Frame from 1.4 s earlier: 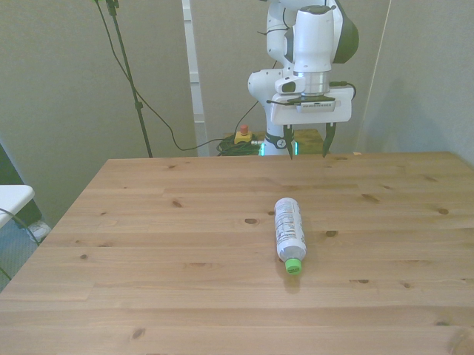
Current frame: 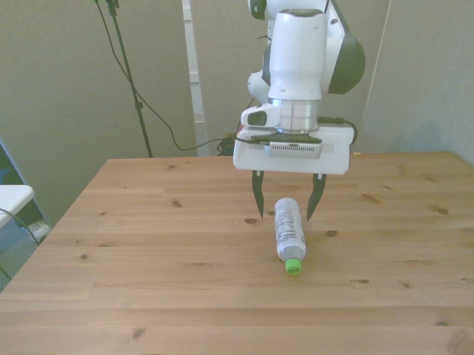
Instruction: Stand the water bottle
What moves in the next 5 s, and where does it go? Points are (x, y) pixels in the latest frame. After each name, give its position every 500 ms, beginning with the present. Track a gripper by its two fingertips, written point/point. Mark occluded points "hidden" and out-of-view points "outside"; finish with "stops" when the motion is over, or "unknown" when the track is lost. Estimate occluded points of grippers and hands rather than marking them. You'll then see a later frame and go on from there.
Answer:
water bottle with green cap: (290, 234) (290, 234) (290, 234) (289, 234) (284, 233) (292, 229) (303, 225) (322, 229) (343, 248) (358, 265) (351, 258)
robot gripper: (262, 218)/(307, 221) (262, 244)/(307, 249) (262, 268)/(306, 274) (268, 270)/(300, 274) (271, 271)/(290, 273) (282, 249)/(303, 252) (298, 225)/(321, 229) (319, 215)/(344, 220) (339, 229)/(367, 234) (358, 246)/(385, 252) (349, 239)/(376, 245)

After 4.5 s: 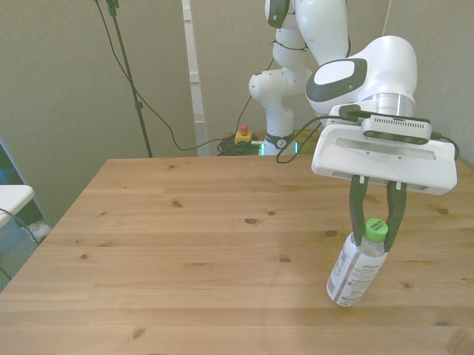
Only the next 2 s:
water bottle with green cap: (358, 265) (351, 258) (344, 251) (342, 248) (342, 248)
robot gripper: (358, 246)/(385, 252) (349, 239)/(376, 245) (340, 233)/(369, 238) (333, 223)/(382, 231) (328, 187)/(385, 195)

